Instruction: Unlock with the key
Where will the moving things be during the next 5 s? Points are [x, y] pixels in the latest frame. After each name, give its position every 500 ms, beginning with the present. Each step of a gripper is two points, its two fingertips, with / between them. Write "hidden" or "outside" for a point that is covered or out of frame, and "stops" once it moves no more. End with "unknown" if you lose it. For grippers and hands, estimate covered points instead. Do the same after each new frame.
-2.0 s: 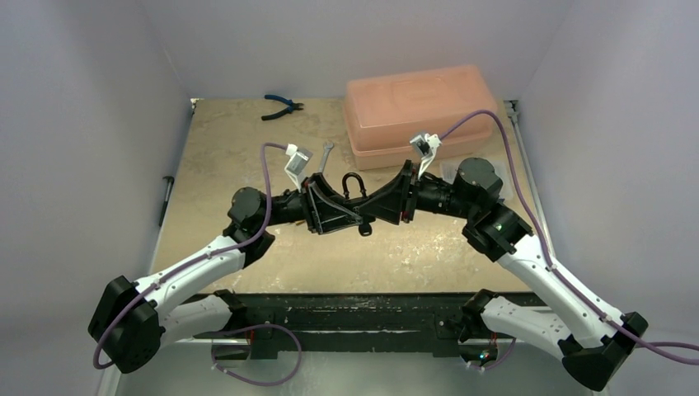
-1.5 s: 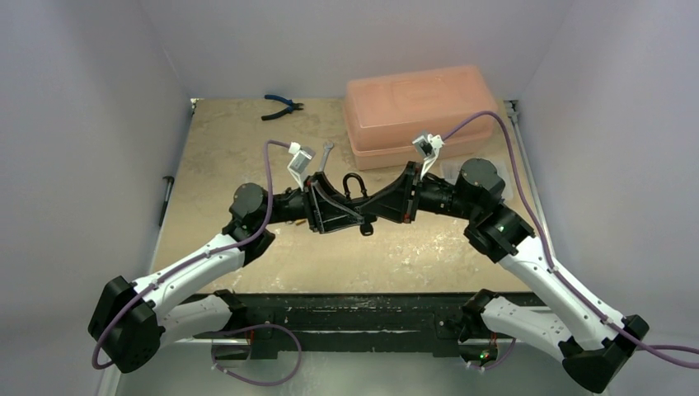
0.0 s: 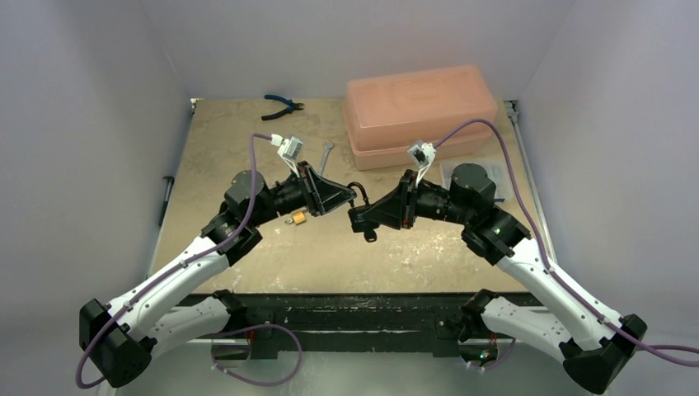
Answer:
black padlock: [360, 210] [356, 212] [352, 213] [351, 213] [353, 210] [353, 209] [352, 209] [350, 211] [349, 213] [346, 214] [338, 216]
black-headed key: [369, 234] [364, 237] [360, 238] [358, 237] [359, 235] [359, 234] [358, 234] [356, 236] [355, 238] [354, 239] [345, 238]
robot's left gripper: [354, 191]/[355, 192] [357, 189]/[358, 191] [361, 188]/[362, 191] [343, 191]/[352, 200] [326, 190]/[339, 199] [338, 184]/[349, 191] [349, 180]/[359, 187] [358, 180]/[363, 185] [362, 183]/[363, 185] [358, 186]/[358, 187] [347, 188]/[348, 188]
robot's right gripper: [365, 213]/[367, 210] [360, 216]/[361, 213] [353, 214]/[354, 212] [355, 215]/[355, 212] [356, 210]/[357, 208] [356, 211]/[357, 208] [354, 211]/[355, 208] [352, 212]/[354, 210] [351, 215]/[352, 212] [349, 218]/[350, 214] [354, 215]/[363, 208]

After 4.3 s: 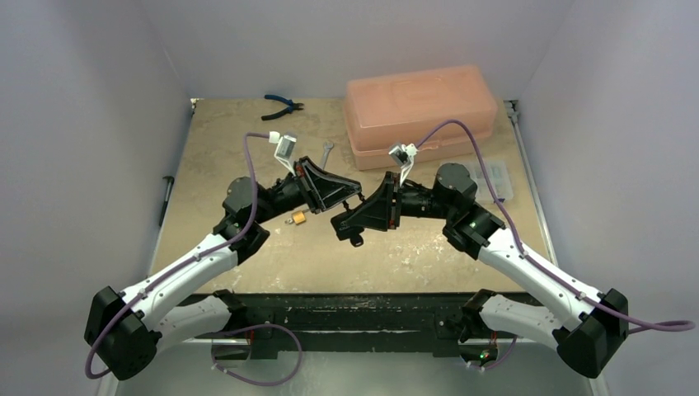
black padlock: [347, 214] [343, 214] [327, 220] [314, 236] [319, 239] [326, 233] [328, 229] stops
black-headed key: [356, 240] [351, 236] [333, 241] [320, 257] [323, 259] [329, 253] [331, 246] stops
robot's left gripper: [360, 187]/[360, 188] [352, 188]/[353, 188] [334, 195]/[336, 195] [316, 220]/[317, 220] [324, 217]/[326, 217] [336, 213]/[337, 213] [328, 200]/[340, 201] [313, 170]/[333, 172] [252, 167]/[284, 169] [241, 181]/[275, 181] [234, 182]/[268, 180]
robot's right gripper: [349, 217]/[350, 214] [350, 212]/[356, 204] [360, 222]/[372, 218] [361, 222]/[373, 218] [361, 225]/[374, 221] [361, 226]/[374, 222] [361, 229]/[377, 224] [361, 227]/[381, 221] [379, 193]/[404, 187] [461, 180]/[481, 186] [472, 186]/[489, 203]

